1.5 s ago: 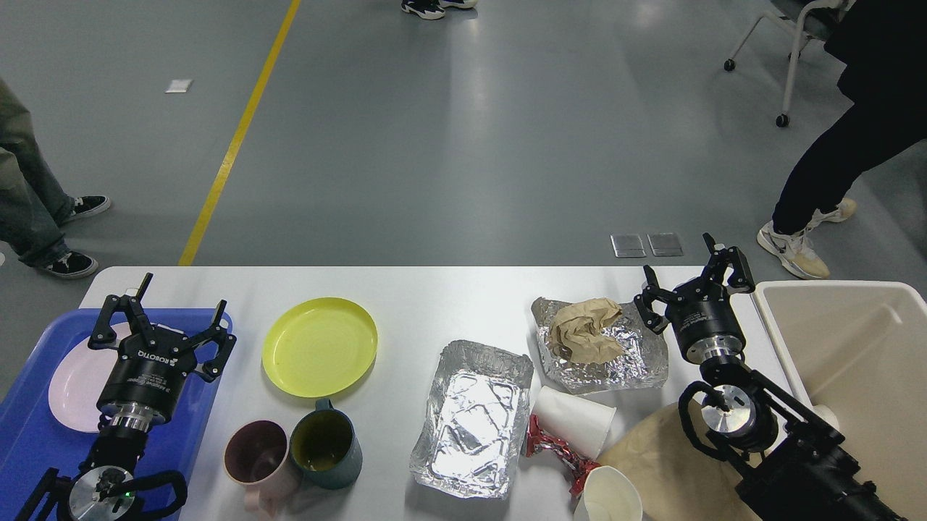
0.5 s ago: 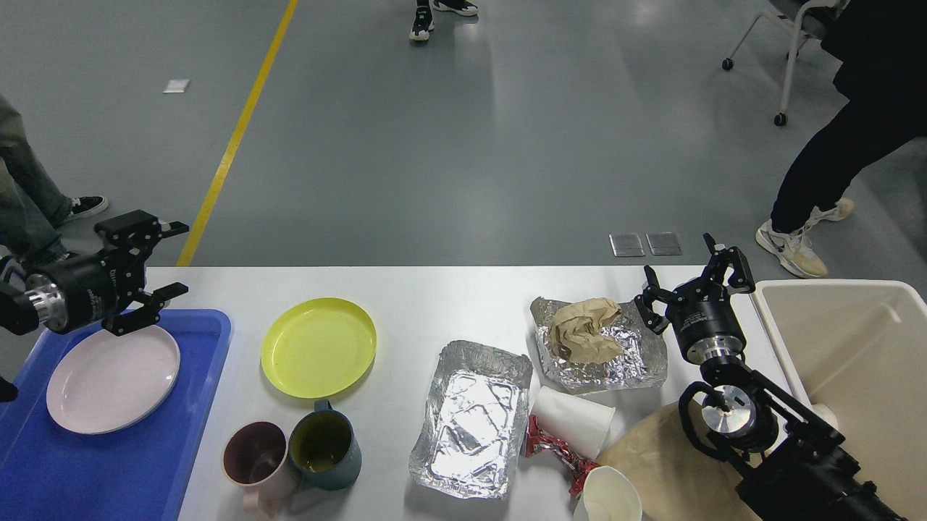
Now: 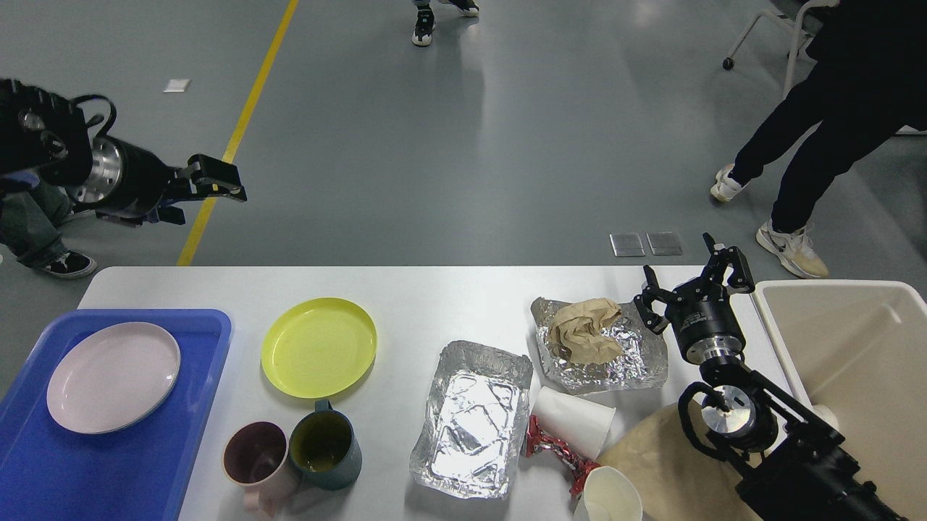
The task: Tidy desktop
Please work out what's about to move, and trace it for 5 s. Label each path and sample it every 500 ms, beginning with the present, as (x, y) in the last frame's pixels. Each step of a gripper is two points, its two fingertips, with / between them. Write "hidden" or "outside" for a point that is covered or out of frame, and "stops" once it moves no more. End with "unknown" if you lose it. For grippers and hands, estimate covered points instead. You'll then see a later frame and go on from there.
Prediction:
pink mug: (262, 463) (262, 463) (262, 463) (262, 463) (262, 463) (262, 463) (262, 463) (268, 463) (256, 458) (220, 400) (216, 289)
robot's left gripper: (238, 195)/(183, 218) (309, 216)/(239, 206) (317, 218)/(233, 232) (303, 248)/(222, 264) (292, 337)/(217, 350) (261, 437)/(196, 445) (257, 455)/(211, 461) (257, 454)/(242, 457) (231, 472)/(231, 472) (180, 410)/(180, 410) (184, 290)/(184, 290)

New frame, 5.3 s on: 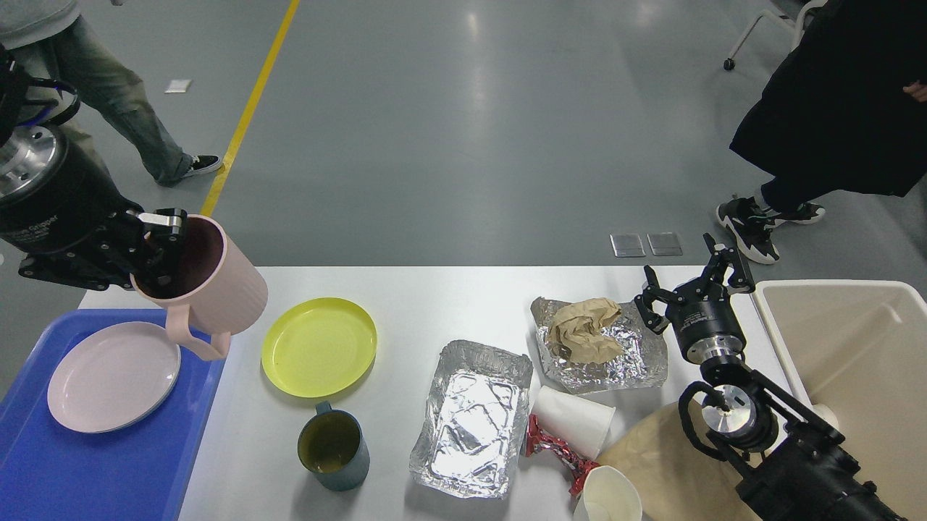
pink mug: (204, 281) (94, 361) (13, 452) (4, 479) stops
robot's left gripper: (169, 288)/(169, 288) (60, 349)/(60, 349) outside outside outside outside outside (168, 155)/(86, 162) (309, 195)/(225, 209) (327, 274)/(252, 288) (310, 399)/(248, 421)

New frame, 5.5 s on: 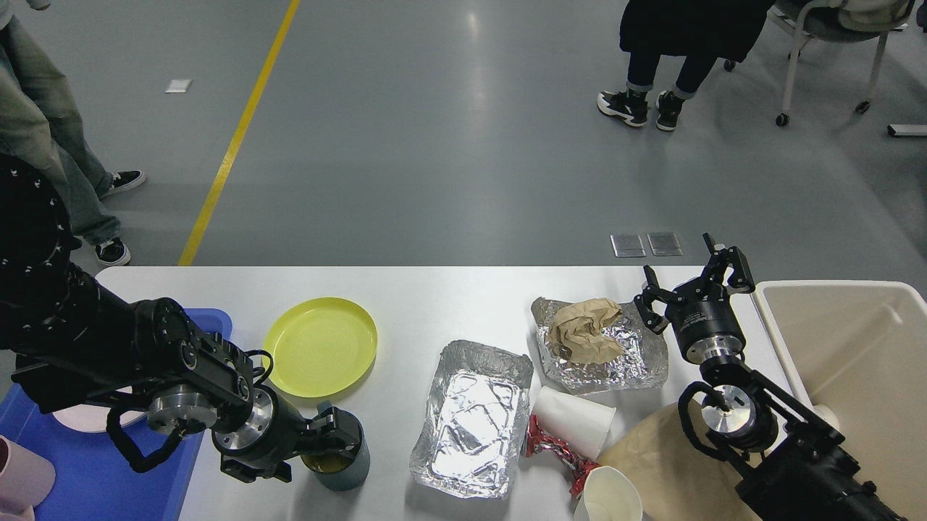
dark teal mug: (333, 449) (334, 449) (337, 453) (329, 448) (282, 370) (229, 319) (137, 377) (91, 443) (90, 469) (101, 476) (107, 476)
robot's left gripper: (344, 451)/(287, 470) (333, 452)/(291, 467) (311, 469)/(309, 470) (306, 466)/(306, 466) (242, 388)/(242, 388) (211, 315)/(211, 315) (89, 384)/(89, 384) (52, 472)/(52, 472) (54, 488)/(54, 488) (102, 472)/(33, 499) (107, 472)/(38, 505)

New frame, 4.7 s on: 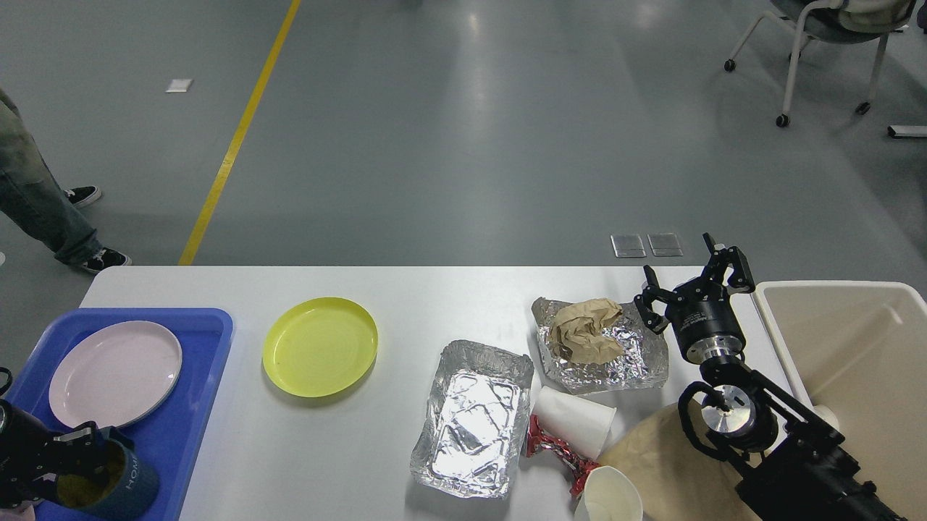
robot's left gripper: (111, 466)/(44, 498) (104, 468)/(34, 500) (75, 420)/outside (202, 239)/(109, 243) (302, 243)/(208, 244) (330, 272)/(243, 272) (343, 293)/(263, 294) (322, 310)/(266, 345) (287, 362)/(243, 400) (281, 357)/(252, 400) (274, 361)/(255, 390)

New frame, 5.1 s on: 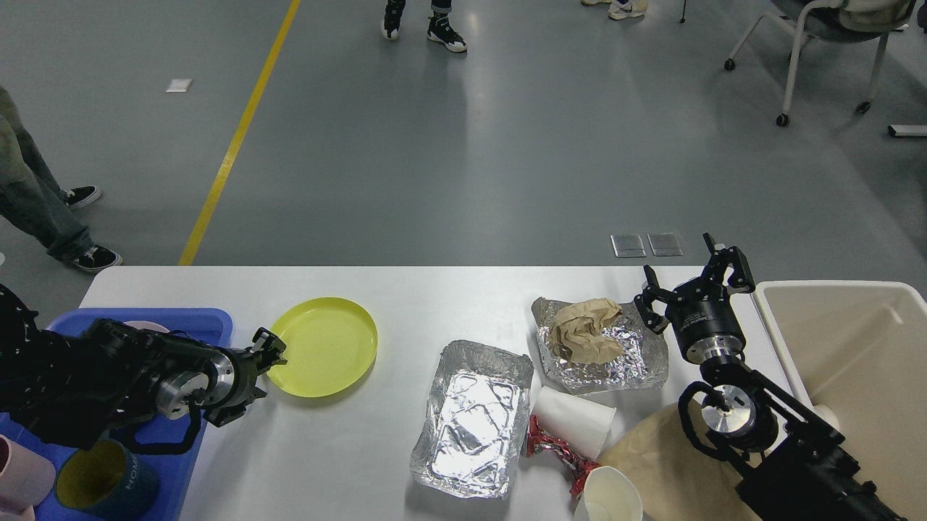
yellow plate: (320, 347) (320, 347) (320, 347) (322, 343) (333, 326) (349, 287) (304, 285) (168, 277) (105, 317) (99, 347) (113, 363)
robot's left gripper: (274, 361)/(256, 389) (281, 377)/(270, 395) (278, 388)/(278, 388) (281, 388)/(281, 388) (269, 366)/(269, 366) (280, 308)/(280, 308) (235, 298)/(235, 298) (66, 300)/(66, 300) (28, 351)/(28, 351) (34, 393)/(34, 393) (55, 391)/(36, 408)

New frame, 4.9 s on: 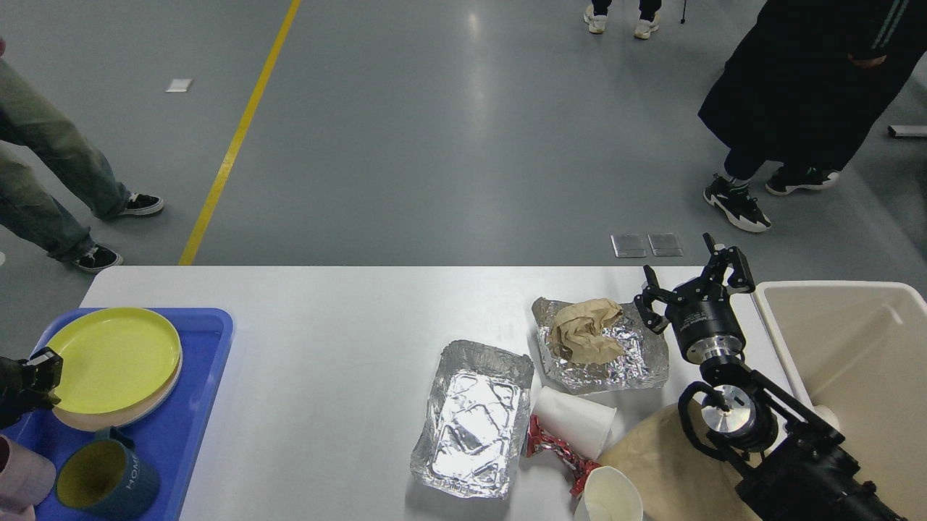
robot's left gripper: (50, 393)/(39, 403) (63, 378)/(21, 415) (69, 310)/(17, 355) (105, 230)/(49, 269) (178, 145)/(161, 202) (243, 164)/(281, 212) (198, 237)/(258, 265) (172, 252)/(236, 275) (161, 239)/(229, 258) (188, 259)/(252, 279) (181, 258)/(246, 275)

